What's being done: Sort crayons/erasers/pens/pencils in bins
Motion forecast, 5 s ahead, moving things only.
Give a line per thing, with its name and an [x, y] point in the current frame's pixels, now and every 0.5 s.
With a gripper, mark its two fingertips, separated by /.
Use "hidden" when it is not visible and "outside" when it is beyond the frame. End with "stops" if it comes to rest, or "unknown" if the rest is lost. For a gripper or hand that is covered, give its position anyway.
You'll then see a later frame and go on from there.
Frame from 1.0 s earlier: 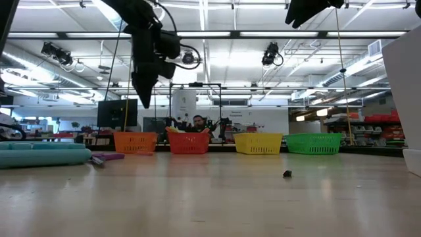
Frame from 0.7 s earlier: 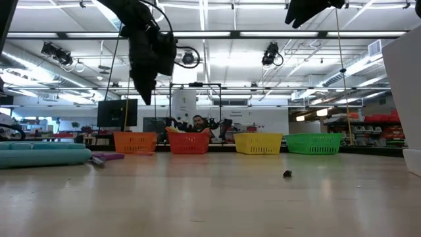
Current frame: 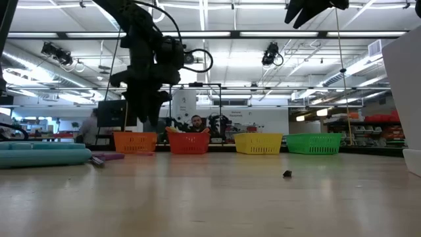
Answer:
pink eraser: [145, 153] [145, 153] [145, 153] [145, 154] [145, 154] [141, 146] [151, 115] hidden hidden hidden hidden
robot's left gripper: [153, 125]/[144, 122] [146, 140]/[136, 139] [150, 145]/[143, 145] [149, 156]/[143, 156] [148, 158]/[143, 158] [146, 149]/[144, 149] [157, 112]/[156, 111] [147, 115]/[147, 115] [145, 123]/[145, 123] [158, 77]/[158, 77] [152, 22]/[152, 22]
robot's right gripper: [288, 22]/[295, 27] [287, 22]/[296, 27] [285, 21]/[294, 26] [282, 19]/[291, 25] [282, 19]/[291, 25] [282, 19]/[291, 25] [282, 19]/[291, 25] [282, 19]/[292, 25] [282, 19]/[291, 25] [289, 12]/[297, 18] [299, 10]/[299, 10]

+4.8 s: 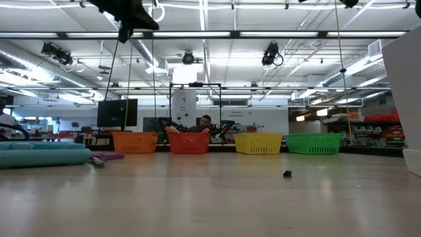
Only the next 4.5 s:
robot's left gripper: [161, 32]/[161, 32] [131, 26]/[131, 25] [114, 39]/[114, 39] [116, 65]/[116, 64] [116, 68]/[116, 64] [117, 46]/[116, 43] [117, 46]/[116, 44] [117, 46]/[116, 44] [113, 41]/[112, 38] [111, 38]/[109, 36]
robot's right gripper: [299, 1]/[299, 1] [304, 33]/[304, 33] [315, 70]/[315, 70] [319, 88]/[319, 88] [320, 90]/[320, 90] [319, 84]/[319, 84] stops

